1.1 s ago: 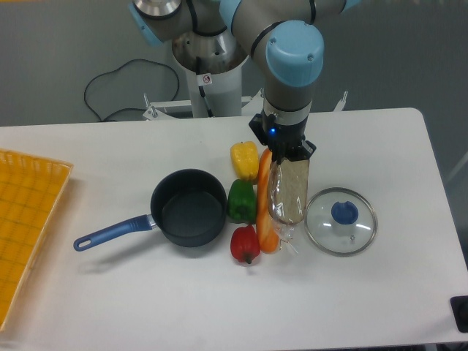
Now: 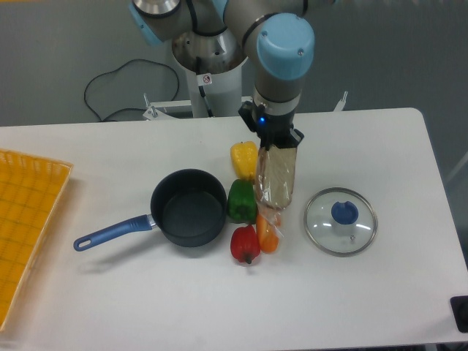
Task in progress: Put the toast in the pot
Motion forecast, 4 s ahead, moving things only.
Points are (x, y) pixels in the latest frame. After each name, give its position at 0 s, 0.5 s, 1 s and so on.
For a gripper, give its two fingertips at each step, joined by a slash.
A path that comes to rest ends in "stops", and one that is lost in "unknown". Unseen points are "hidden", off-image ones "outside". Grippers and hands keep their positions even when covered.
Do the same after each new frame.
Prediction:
plastic-wrapped toast slice: (276, 177) (233, 161) (201, 152) (192, 160) (188, 171) (187, 178) (186, 185) (185, 192) (185, 192)
gripper: (270, 147)/(265, 143) (223, 126)/(218, 123) (189, 121)/(184, 117) (187, 134)/(182, 130) (179, 147)/(174, 143) (176, 155)/(170, 151) (179, 163)/(164, 153) (184, 168)/(158, 149) (191, 175)/(159, 153)

